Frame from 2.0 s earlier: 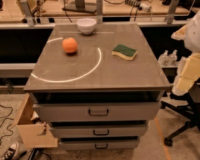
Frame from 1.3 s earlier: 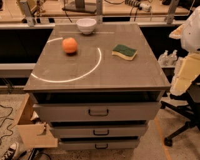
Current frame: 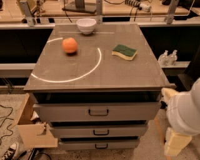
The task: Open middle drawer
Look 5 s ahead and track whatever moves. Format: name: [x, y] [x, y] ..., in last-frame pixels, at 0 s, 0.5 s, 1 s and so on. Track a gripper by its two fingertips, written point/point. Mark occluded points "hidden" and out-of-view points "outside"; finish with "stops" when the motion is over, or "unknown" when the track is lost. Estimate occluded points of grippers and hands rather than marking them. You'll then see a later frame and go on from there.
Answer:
robot gripper: [162, 89]/[167, 153] [153, 107]/[157, 158] [149, 113]/[154, 159] [135, 119]/[140, 159] [114, 128]/[120, 159] [107, 127]/[113, 159] [103, 128]/[107, 159] [101, 130]/[105, 159] [99, 132]/[103, 159] [97, 131]/[100, 159] [99, 130]/[101, 159]

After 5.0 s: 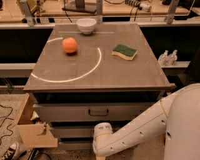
gray middle drawer: [99, 131] [99, 131] [99, 132] [99, 134] [99, 136] [99, 137] [99, 140] stops
robot gripper: [99, 130]/[101, 159] [100, 129]/[101, 157] [100, 131]/[101, 154] [100, 134]/[101, 149] [101, 138]/[101, 145] [101, 141]/[102, 148] [102, 148]/[103, 154] [101, 146]/[102, 153] [101, 148]/[102, 154] [102, 147]/[103, 154] [106, 144]/[107, 149]

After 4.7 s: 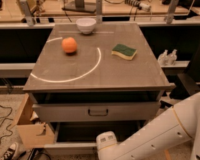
gray middle drawer: [99, 139] [99, 139] [99, 139] [99, 139] [99, 139] [99, 139] [99, 139] [99, 139] [99, 140] [99, 141] [99, 144]
robot gripper: [102, 147]/[103, 153] [108, 142]/[109, 147] [113, 136]/[114, 141] [117, 133]/[118, 138] [118, 135]/[119, 139] [120, 137]/[120, 140] [121, 136]/[122, 140] [121, 136]/[122, 140] [120, 135]/[121, 139] [120, 137]/[121, 141] [120, 141]/[121, 145]

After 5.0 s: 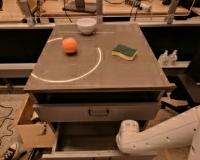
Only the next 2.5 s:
gray middle drawer: [99, 144] [99, 146] [99, 148] [99, 151] stops
robot gripper: [120, 141]/[121, 145] [123, 148]/[124, 151] [126, 155]/[127, 156] [129, 159]/[130, 159] stops

